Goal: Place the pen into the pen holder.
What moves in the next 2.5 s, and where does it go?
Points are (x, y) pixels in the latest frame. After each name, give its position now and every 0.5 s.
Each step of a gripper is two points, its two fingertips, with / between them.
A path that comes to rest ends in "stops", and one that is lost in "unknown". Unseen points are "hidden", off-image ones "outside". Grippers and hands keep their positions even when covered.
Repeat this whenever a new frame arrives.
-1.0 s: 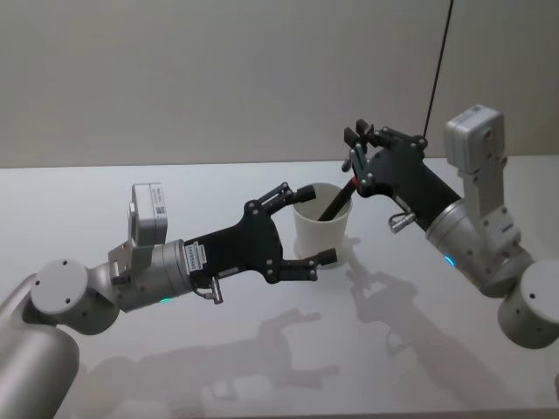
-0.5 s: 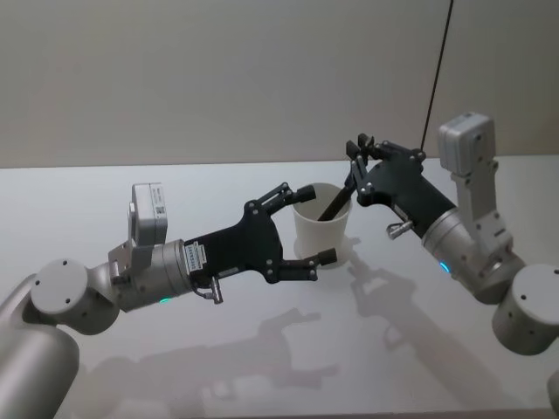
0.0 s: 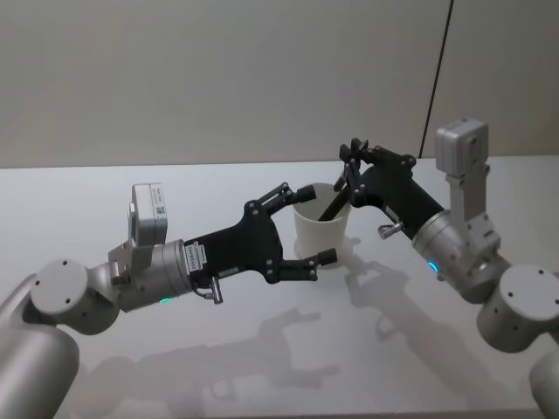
black pen: (346, 174) (335, 205) stops
robot's right gripper: (342, 150)/(349, 146) (325, 156)/(349, 143) (313, 163)/(357, 140) stops

